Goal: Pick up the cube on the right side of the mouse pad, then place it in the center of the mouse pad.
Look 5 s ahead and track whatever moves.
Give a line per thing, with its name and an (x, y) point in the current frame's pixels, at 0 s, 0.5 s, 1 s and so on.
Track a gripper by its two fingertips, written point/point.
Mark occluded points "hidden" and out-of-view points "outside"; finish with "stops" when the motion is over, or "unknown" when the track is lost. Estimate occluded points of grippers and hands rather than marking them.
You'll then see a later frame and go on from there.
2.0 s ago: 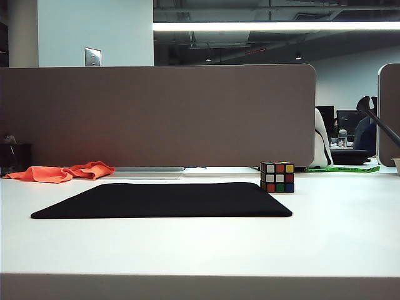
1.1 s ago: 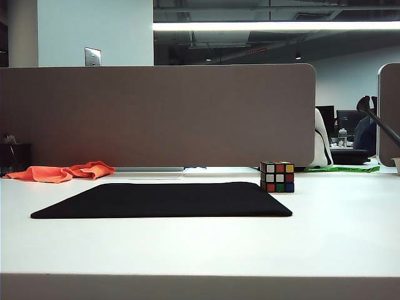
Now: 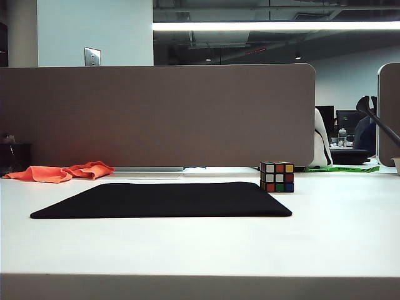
robot's left gripper: outside outside (13, 26)/(13, 26) (14, 33)/(14, 33) stops
robot's right gripper: outside (333, 73)/(335, 73) (287, 85)/(288, 85) (262, 131)/(288, 135) (252, 141)/(292, 147) (254, 148)/(293, 148) (249, 152)/(287, 152) (258, 162)/(297, 160) (256, 161)/(294, 160) (258, 172)/(296, 170) (263, 171)/(289, 171)

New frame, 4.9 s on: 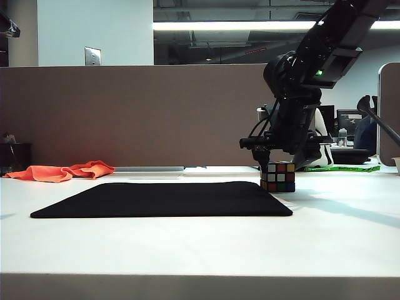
Rubik's cube: (277, 177) (275, 177) (256, 163) (210, 147) (165, 144) (165, 157) (167, 158) (170, 159) (166, 168) (167, 170) (168, 172)
robot's right gripper: (263, 171)/(289, 171) (258, 171)/(284, 171) (248, 160)/(274, 161) (191, 142)/(217, 141) (147, 136)/(176, 136) (149, 154)/(177, 153) (147, 154)/(176, 157) (155, 148)/(184, 152) (147, 161)/(177, 164) (150, 161)/(182, 163) (151, 164)/(183, 166)

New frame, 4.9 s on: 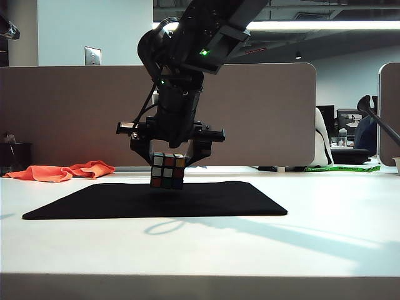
Rubik's cube: (168, 171) (169, 178) stops
robot's left gripper: (15, 34)/(15, 34) (15, 35)/(15, 35) (15, 35)/(15, 35) (15, 35)/(15, 35) (13, 25)/(13, 25) outside outside outside stops
robot's right gripper: (151, 164)/(183, 166) (150, 168)/(185, 170) (148, 170)/(187, 173) (146, 124)/(181, 127) (207, 57)/(209, 57) (275, 25)/(276, 25) (340, 40)/(342, 40) (368, 40)/(370, 40) outside outside outside

